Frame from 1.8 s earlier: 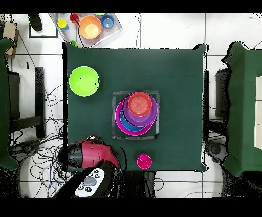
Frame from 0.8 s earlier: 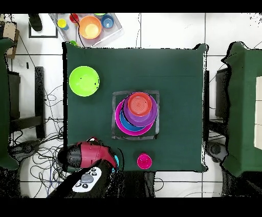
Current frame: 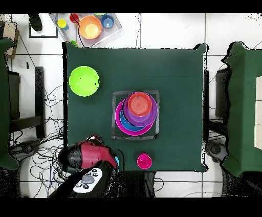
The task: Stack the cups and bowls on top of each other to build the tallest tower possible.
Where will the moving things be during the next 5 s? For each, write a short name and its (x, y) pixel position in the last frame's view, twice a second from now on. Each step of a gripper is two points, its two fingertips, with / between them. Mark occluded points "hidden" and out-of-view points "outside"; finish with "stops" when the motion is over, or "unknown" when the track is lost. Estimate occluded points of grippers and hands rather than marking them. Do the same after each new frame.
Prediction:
small cyan bowl: (111, 161) (111, 161) (111, 161) (111, 161) (111, 161) (111, 161) (111, 161) (111, 161) (111, 161) (113, 160) (115, 156)
gripper: (104, 138)/(108, 144) (105, 141)/(109, 147) (105, 142)/(110, 149) (108, 145)/(112, 151) (109, 148)/(113, 154) (108, 147)/(112, 153) (107, 145)/(110, 152) (106, 145)/(109, 152) (107, 145)/(110, 152) (115, 146)/(118, 153) (121, 148)/(123, 155)

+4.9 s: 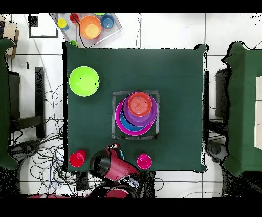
small cyan bowl: (115, 156) (115, 157) (115, 157) (115, 157) (115, 157) (116, 159) (118, 162) (116, 163) (113, 167) hidden (132, 131)
gripper: (121, 147)/(123, 154) (117, 147)/(119, 154) (113, 145)/(116, 153) (116, 145)/(118, 152) (116, 145)/(118, 152) (116, 152)/(116, 152) (116, 152)/(116, 152) (115, 154)/(115, 154) (107, 156)/(107, 156) (110, 141)/(110, 141) (132, 120)/(132, 120)

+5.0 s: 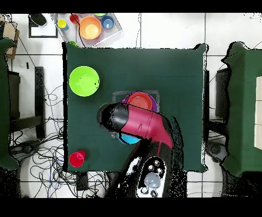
small cyan bowl: (130, 132) (148, 117) (146, 103) (143, 99) (141, 98) (138, 99) (140, 105) (141, 109) (141, 104) (141, 103) hidden
gripper: (129, 122)/(129, 122) (147, 109)/(147, 109) (144, 94)/(144, 94) (140, 87)/(140, 87) (137, 88)/(137, 88) (135, 91)/(135, 91) (136, 99)/(136, 99) (137, 102)/(137, 102) (138, 101)/(138, 101) (137, 97)/(141, 104) (137, 96)/(141, 103)

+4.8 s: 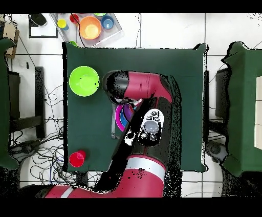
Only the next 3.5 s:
gripper: (137, 96)/(141, 103) (135, 97)/(139, 104) (126, 82)/(131, 90) (109, 58)/(114, 66) (103, 64)/(108, 72) (106, 69)/(110, 77) (97, 78)/(100, 86) (89, 93)/(93, 102)

